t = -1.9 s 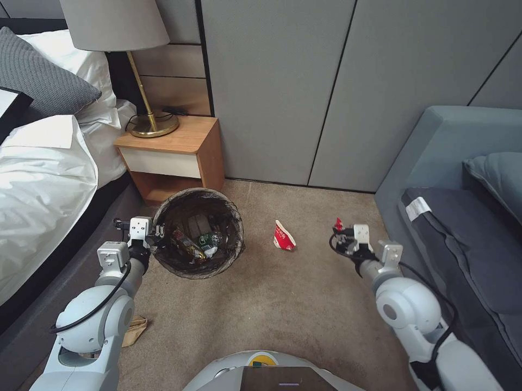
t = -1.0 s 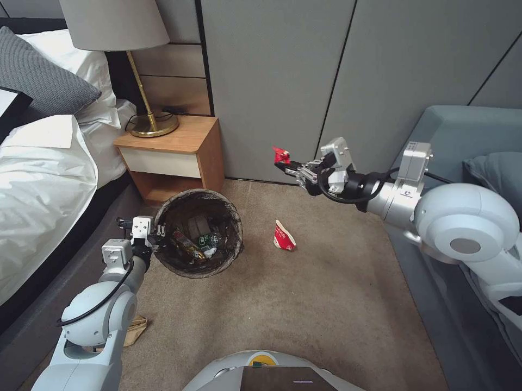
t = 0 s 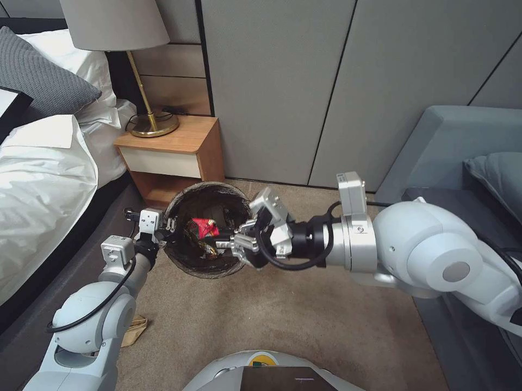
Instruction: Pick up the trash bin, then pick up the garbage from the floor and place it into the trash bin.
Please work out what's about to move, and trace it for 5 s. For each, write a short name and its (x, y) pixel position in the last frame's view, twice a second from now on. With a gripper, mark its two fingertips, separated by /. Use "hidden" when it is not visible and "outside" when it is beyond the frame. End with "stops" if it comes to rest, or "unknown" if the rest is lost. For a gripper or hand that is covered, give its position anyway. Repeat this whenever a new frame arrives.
small red wrapper: (206, 228) (210, 217) (203, 214) (204, 228) (210, 250) (212, 254) (211, 253) (211, 256) stops
robot's right gripper: (212, 240)/(212, 240) (212, 227)/(212, 227) (205, 222)/(205, 222) (213, 211)/(198, 220) (231, 188)/(203, 202) (313, 139)/(283, 141) (344, 180)/(316, 177) (350, 221)/(320, 216) (337, 217)/(308, 216) (328, 216)/(302, 217) (312, 230)/(288, 232)

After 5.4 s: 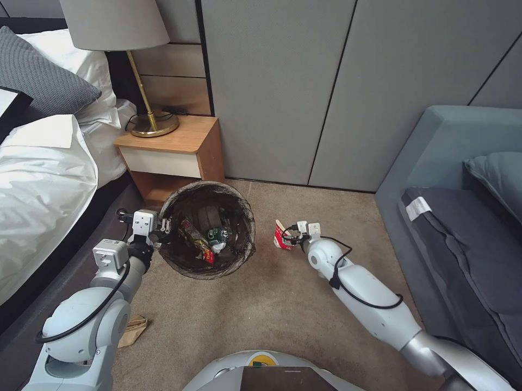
red and white paper bag: (284, 237) (284, 237) (284, 237) (284, 237) (284, 237) (284, 237) (284, 237) (285, 236) (290, 235) (299, 226) (299, 201)
robot's right gripper: (305, 231)/(282, 234) (296, 225)/(274, 228) (294, 230)/(273, 233) (294, 232)/(274, 235) (295, 231)/(275, 233) (298, 233)/(278, 235) (299, 235)/(279, 237) (293, 235)/(282, 237) (289, 234)/(289, 234) (300, 226)/(300, 226) (308, 199)/(308, 199)

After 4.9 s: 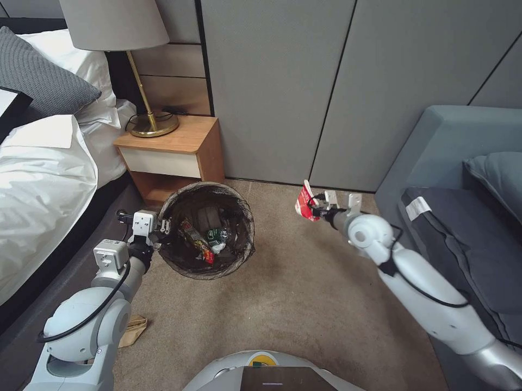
small red wrapper: (208, 257) (208, 257) (208, 257) (208, 257) (209, 256) (206, 255) (200, 254) (199, 253) (195, 249) stops
red and white paper bag: (308, 204) (263, 191) (219, 178) (219, 192) (219, 206) (219, 218) (220, 227) (220, 226) (216, 224) stops
robot's right gripper: (310, 204)/(309, 204) (273, 173)/(273, 173) (226, 185)/(226, 185) (219, 202)/(219, 202) (222, 211)/(222, 211) (218, 211)/(211, 213) (222, 206)/(200, 213) (248, 165)/(218, 172) (348, 134)/(313, 135) (381, 177)/(344, 176) (378, 199)/(340, 197)

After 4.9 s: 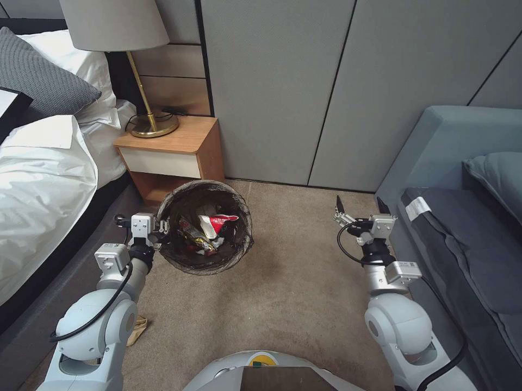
yellow snack wrapper: hidden hidden hidden hidden hidden hidden (238, 236) (245, 236) (258, 237) (270, 237) (279, 237)
robot's right gripper: (378, 197)/(340, 196) (374, 202)/(336, 200) (370, 202)/(333, 201) (369, 201)/(332, 200) (368, 201)/(331, 200) (367, 202)/(331, 201) stops

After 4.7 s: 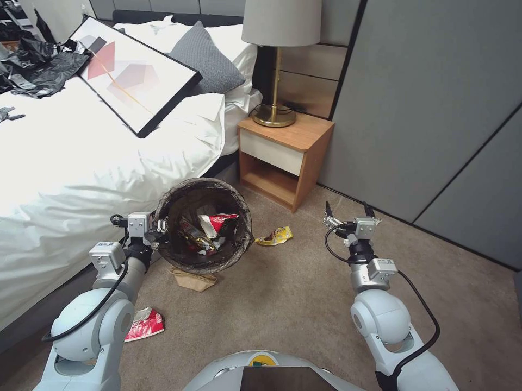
robot's right gripper: (364, 203)/(328, 202) (364, 204)/(329, 203) (366, 205)/(330, 205) (344, 193)/(314, 200) (319, 208)/(295, 218) (302, 212)/(282, 226) (299, 215)/(283, 230) (299, 211)/(284, 227) (286, 215)/(272, 231) (277, 214)/(263, 231) (274, 229)/(260, 246)

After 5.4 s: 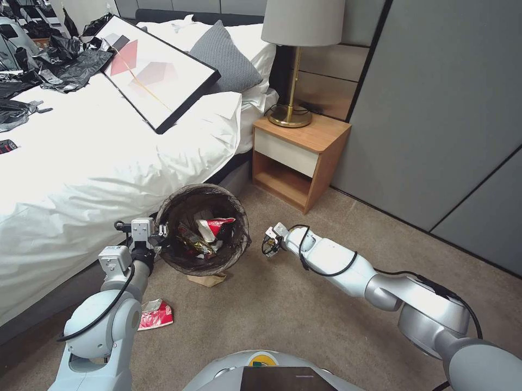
robot's right gripper: (277, 232)/(263, 249) (283, 231)/(269, 247) (283, 233)/(269, 249) (288, 233)/(274, 248) (292, 232)/(277, 246) (290, 224)/(276, 238) (290, 225)/(276, 240) (286, 225)/(275, 237) (283, 230)/(279, 235) (282, 233)/(282, 233) (284, 230)/(284, 230)

